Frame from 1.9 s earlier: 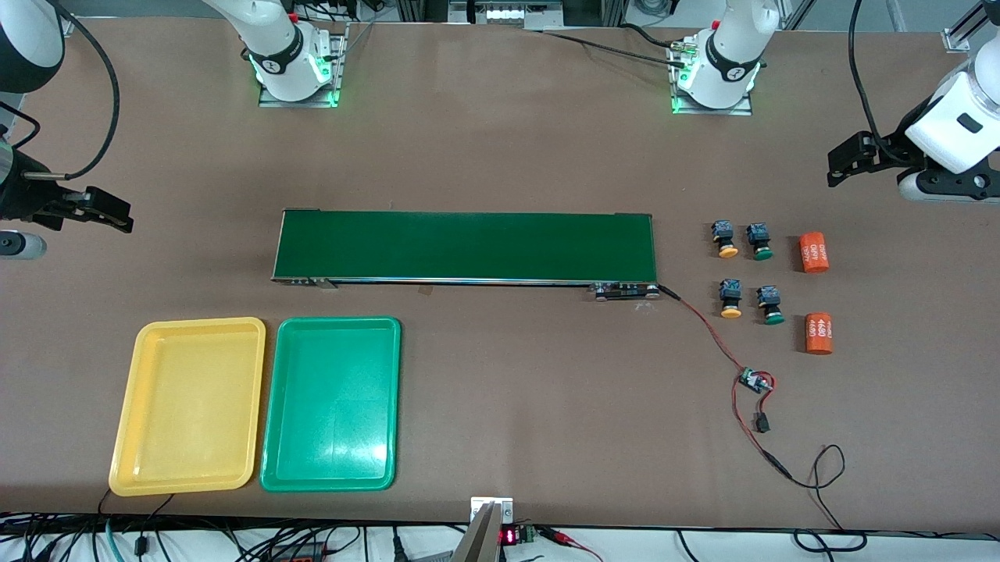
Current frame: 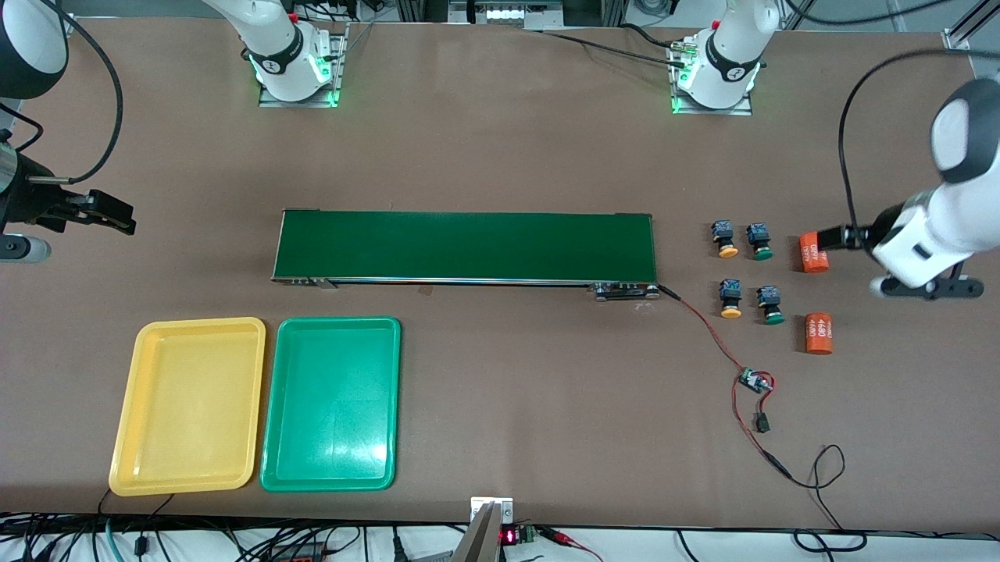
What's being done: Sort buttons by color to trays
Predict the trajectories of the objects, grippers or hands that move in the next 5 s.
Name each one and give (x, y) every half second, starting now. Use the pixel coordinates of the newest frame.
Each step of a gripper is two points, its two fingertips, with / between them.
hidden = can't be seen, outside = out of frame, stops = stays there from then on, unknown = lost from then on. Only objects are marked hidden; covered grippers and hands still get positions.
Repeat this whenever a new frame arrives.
orange cylinder: (819, 333) (819, 333) (819, 333) (819, 333) (819, 332) (811, 303) hidden (606, 250) (605, 250) (600, 244) (592, 237)
robot's left gripper: (821, 247)/(876, 247) (808, 302)/(859, 307) (800, 327)/(846, 335) (803, 336)/(846, 344) (806, 335)/(829, 339) (789, 289)/(812, 300) (697, 239)/(710, 259) (626, 239)/(628, 262) (611, 241)/(610, 267) (637, 235)/(640, 279) (688, 264)/(720, 300)
robot's right gripper: (65, 226)/(129, 229) (55, 219)/(118, 223) (44, 173)/(106, 179) (78, 211)/(135, 216) (55, 224)/(114, 230) (55, 225)/(115, 230) (75, 228)/(135, 230) (57, 227)/(118, 232) (55, 227)/(116, 231) (53, 219)/(115, 223) (49, 214)/(110, 219)

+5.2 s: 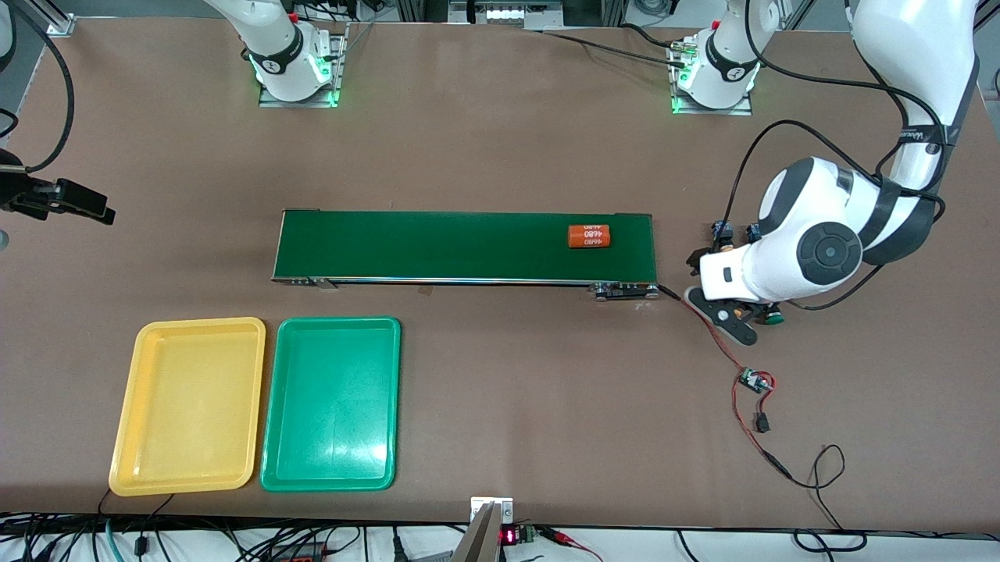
orange cylinder: (589, 236) (579, 236) (570, 237) (560, 237) (549, 237) (540, 237) (531, 237) (522, 237) (513, 237) (504, 239) (495, 239)
yellow push button: hidden hidden (730, 298) (730, 298) (730, 298) (731, 300) hidden hidden (595, 247) (588, 245) (578, 245)
robot's left gripper: (696, 272)/(733, 302) (739, 296)/(786, 316) (734, 301)/(779, 305) (705, 300)/(746, 304) (709, 288)/(746, 290) (715, 288)/(732, 289) (710, 279)/(729, 281) (629, 242)/(647, 244) (584, 232)/(606, 233) (598, 241)/(642, 241) (688, 257)/(733, 255)
robot's right gripper: (49, 214)/(109, 219) (50, 215)/(110, 219) (51, 215)/(112, 219) (53, 216)/(114, 221) (60, 221)/(120, 226) (62, 222)/(122, 226) (61, 222)/(121, 226) (61, 222)/(121, 226) (60, 224)/(120, 228) (61, 226)/(121, 230) (62, 235)/(121, 239)

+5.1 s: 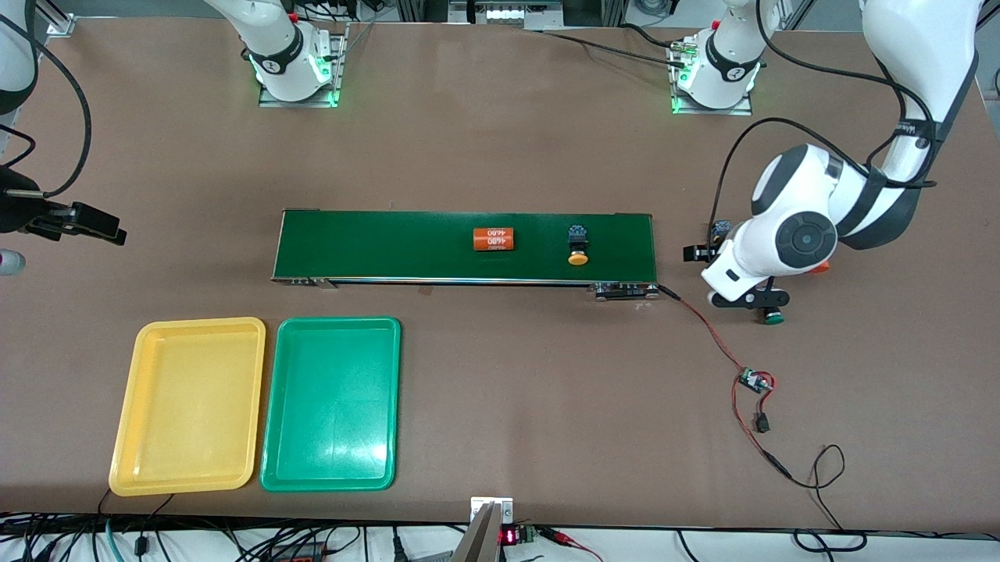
orange cylinder: (494, 239) (484, 239) (475, 239) (464, 239) (454, 239) (445, 239) (436, 239) (427, 238) (417, 237) (408, 237) (399, 237)
yellow push button: (577, 245) (568, 245) (559, 245) (549, 245) (538, 245) (529, 245) (520, 244) (511, 244) (502, 244) (492, 244) (483, 244)
yellow push button: (723, 239) hidden hidden hidden hidden hidden hidden hidden hidden (581, 244) (572, 244)
robot's left gripper: (695, 255)/(739, 253) (705, 248)/(744, 246) (693, 232)/(728, 230) (698, 230)/(725, 228) (704, 230)/(721, 229) (704, 242)/(723, 241) (643, 237)/(663, 239) (590, 232)/(610, 234) (585, 237)/(626, 240) (659, 262)/(705, 261) (748, 288)/(794, 286)
robot's right gripper: (62, 235)/(120, 239) (43, 234)/(101, 241) (44, 243)/(102, 250) (91, 254)/(146, 258) (90, 278)/(147, 281) (114, 287)/(170, 289) (72, 284)/(134, 285) (40, 279)/(101, 284) (42, 262)/(104, 266) (65, 266)/(124, 269) (112, 265)/(168, 264)

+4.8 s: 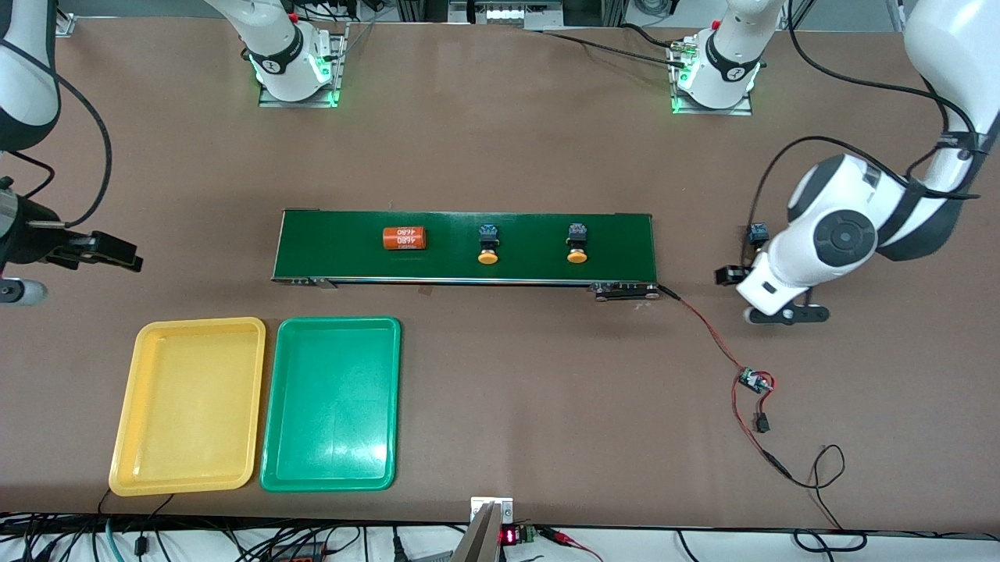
orange cylinder: (403, 237) (395, 237) (384, 237) (375, 237) (366, 237) (356, 237) (346, 237) (337, 237) (328, 237) (320, 236) (309, 236)
yellow push button: (487, 244) (478, 244) (469, 244) (460, 244) (450, 244) (440, 244) (429, 248) (416, 256) (403, 265) (324, 303) (215, 351)
yellow push button: (577, 244) (567, 244) (558, 244) (549, 244) (539, 243) (529, 242) (520, 242) (511, 242) (501, 242) (492, 242) (483, 242)
robot's left gripper: (725, 281)/(772, 278) (747, 297)/(791, 296) (743, 300)/(782, 301) (753, 303)/(772, 303) (728, 284)/(749, 286) (648, 251)/(668, 256) (588, 232)/(611, 237) (594, 246)/(637, 253) (687, 258)/(735, 262) (768, 268)/(816, 276) (798, 264)/(840, 275)
robot's right gripper: (79, 263)/(137, 266) (150, 271)/(204, 268) (212, 262)/(263, 257) (286, 251)/(336, 244) (361, 236)/(408, 233) (404, 239)/(448, 237) (401, 241)/(443, 241) (408, 241)/(434, 242) (410, 242)/(428, 243) (327, 295)/(347, 300) (197, 346)/(218, 348)

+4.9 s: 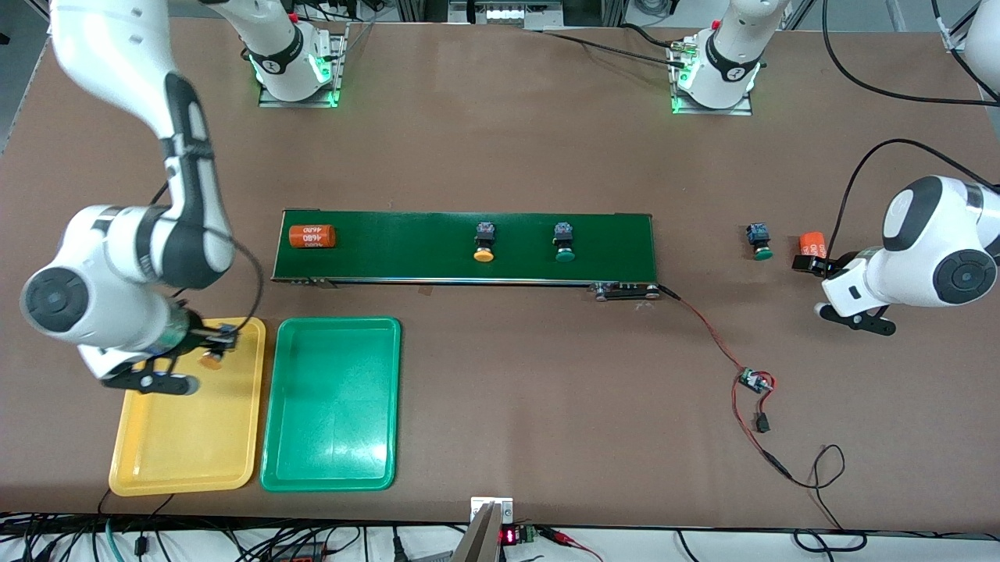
orange cylinder: (311, 236) (302, 236) (292, 235) (283, 234) hidden (242, 264) stops
orange cylinder: (812, 251) (812, 251) (815, 259) (820, 276) (776, 284) (681, 269) (619, 254) (594, 249) (575, 245) (567, 244) (558, 244)
yellow push button: (214, 348) (221, 366) (224, 374) stops
yellow push button: (484, 242) (474, 242) (464, 242) (455, 242) (445, 241) (436, 240) (427, 240) (417, 240) (406, 240) (396, 243) (363, 259)
green push button: (564, 242) (554, 242) (544, 242) (534, 241) (524, 240) (515, 240) (505, 240) (496, 240) (486, 240) (478, 240) (469, 240)
robot's left gripper: (798, 265)/(842, 276) (804, 250)/(845, 259) (794, 244)/(830, 251) (812, 261)/(834, 268) (781, 276)/(798, 293) (682, 259)/(693, 279) (621, 245)/(627, 267) (592, 228)/(601, 258) (640, 234)/(663, 272) (731, 250)/(774, 267) (746, 236)/(789, 241)
robot's right gripper: (208, 342)/(228, 345) (213, 362)/(232, 363) (200, 374)/(232, 375) (185, 349)/(232, 351) (267, 289)/(312, 288) (347, 255)/(392, 255) (378, 234)/(422, 235) (382, 233)/(425, 235) (380, 235)/(422, 237) (383, 235)/(406, 237) (359, 254)/(378, 257)

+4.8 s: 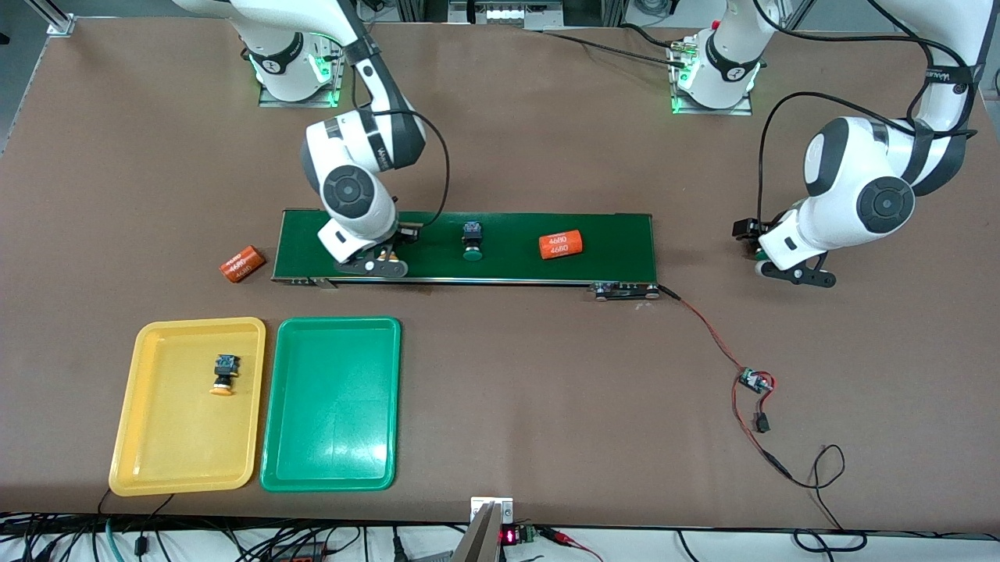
orange cylinder: (561, 244) (551, 244) (541, 244) (532, 244) (524, 244) (515, 244) (506, 244) (497, 244) (488, 244) (480, 244) (470, 244)
yellow push button: (389, 245) (303, 289) (217, 332) (169, 362) (173, 371) (177, 381) stops
green push button: (472, 240) (463, 240) (454, 240) (445, 240) (436, 240) (428, 240) (418, 239) (410, 239) (401, 239) (392, 239) (383, 239)
green push button: (759, 242) (759, 242) (759, 242) (746, 245) (714, 251) (681, 257) (613, 248) (589, 245) (580, 245) (571, 245) (562, 245)
robot's left gripper: (740, 236)/(783, 244) (754, 245)/(795, 245) (742, 240)/(780, 239) (746, 231)/(764, 231) (758, 239)/(776, 239) (680, 239)/(698, 243) (593, 235)/(611, 238) (590, 234)/(630, 238) (714, 227)/(765, 230) (781, 207)/(840, 211) (820, 168)/(887, 171)
robot's right gripper: (377, 240)/(396, 242) (279, 293)/(298, 299) (195, 325)/(216, 330) (151, 353)/(173, 354) (160, 366)/(180, 366) (159, 375)/(190, 374) (147, 367)/(194, 365) (184, 331)/(230, 326) (261, 284)/(306, 283) (341, 253)/(385, 255) (351, 238)/(393, 239)

